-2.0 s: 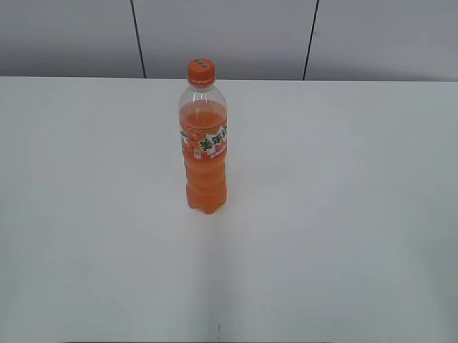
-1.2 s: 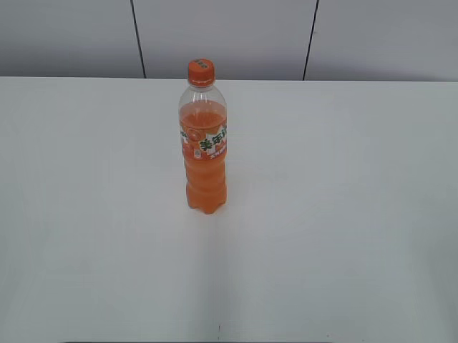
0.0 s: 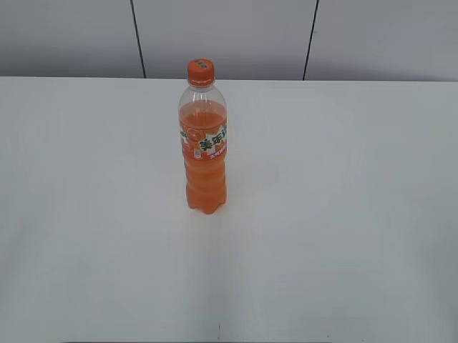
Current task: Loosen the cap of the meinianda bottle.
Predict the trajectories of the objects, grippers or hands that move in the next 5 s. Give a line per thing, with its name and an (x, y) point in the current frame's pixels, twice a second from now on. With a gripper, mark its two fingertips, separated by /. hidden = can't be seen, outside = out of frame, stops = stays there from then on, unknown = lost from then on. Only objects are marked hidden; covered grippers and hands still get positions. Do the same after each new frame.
robot's left gripper: outside outside outside outside outside/(24, 90) (59, 98)/(72, 113) (114, 133)/(123, 154) (150, 148)/(157, 173) (182, 143)/(189, 169) (204, 144)/(209, 171) (211, 144)/(218, 168)

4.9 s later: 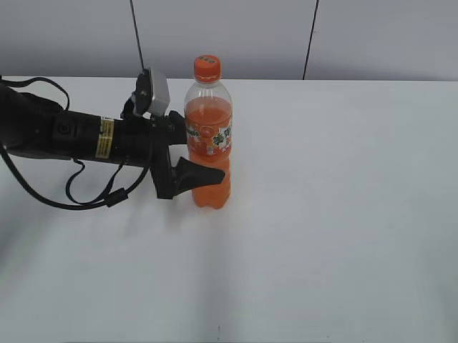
orange soda bottle: (209, 139) (209, 139) (211, 149) (212, 155) (212, 156) (211, 157) (224, 164) (233, 169) stops
orange bottle cap: (207, 68) (207, 68) (209, 78) (210, 84) (210, 84) (210, 86) (224, 93) (234, 99) stops
robot's left gripper: (211, 143)/(218, 169) (212, 148)/(217, 167) (216, 164)/(217, 185) (216, 167)/(216, 188) (216, 169)/(216, 190) (216, 169)/(216, 191) (228, 176)/(227, 199) (235, 181)/(234, 204) stops
robot's right gripper: outside outside outside outside outside outside (352, 28)/(388, 25) (235, 72)/(269, 63) (217, 97)/(250, 82) (218, 103)/(250, 87) (220, 105)/(246, 92)

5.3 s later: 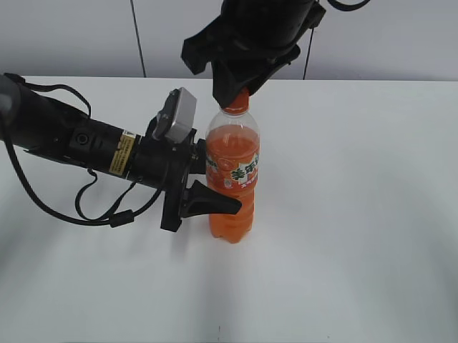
robot's right gripper: (223, 103)/(242, 94) (233, 108)/(232, 89) (236, 108)/(229, 88) (234, 106)/(229, 63) (215, 71)/(266, 64) (211, 87)/(258, 82) (215, 100)/(254, 95) (215, 102)/(253, 97) (218, 106)/(248, 101) (221, 109)/(240, 99) (232, 119)/(225, 98)

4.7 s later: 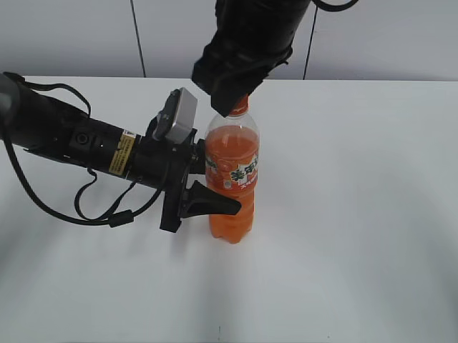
robot's right gripper: (223, 113)/(235, 98) (232, 120)/(222, 99) (232, 121)/(219, 89) (227, 92)/(226, 52) (206, 70)/(252, 66) (210, 87)/(255, 82) (214, 96)/(258, 90) (219, 104)/(250, 99) (223, 106)/(242, 97) (235, 113)/(230, 93) (236, 114)/(229, 93)

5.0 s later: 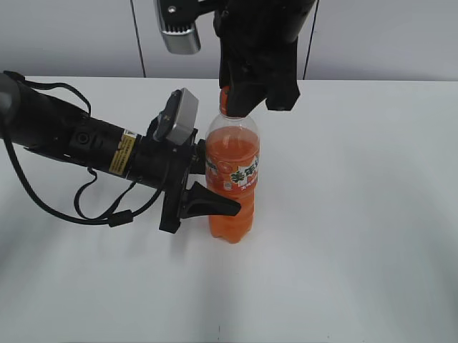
robot's right gripper: (236, 113)/(229, 93) (233, 108)/(227, 65) (210, 59)/(259, 48) (204, 84)/(253, 82) (210, 108)/(258, 104) (217, 107)/(257, 102) (216, 101)/(243, 98) (224, 106)/(241, 96) (236, 107)/(231, 90) (232, 109)/(228, 90) (218, 94)/(244, 68)

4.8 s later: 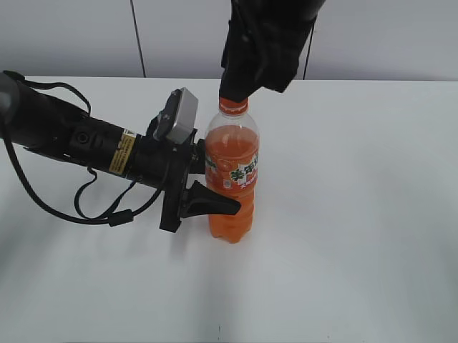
robot's right gripper: (229, 97)/(232, 71) (223, 79)/(269, 68) (212, 92)/(257, 84) (214, 101)/(255, 92) (222, 98)/(245, 94) (228, 106)/(243, 94) (239, 109)/(232, 89) (240, 114)/(230, 86) (235, 106)/(229, 61) (213, 81)/(263, 75) (215, 102)/(258, 96)

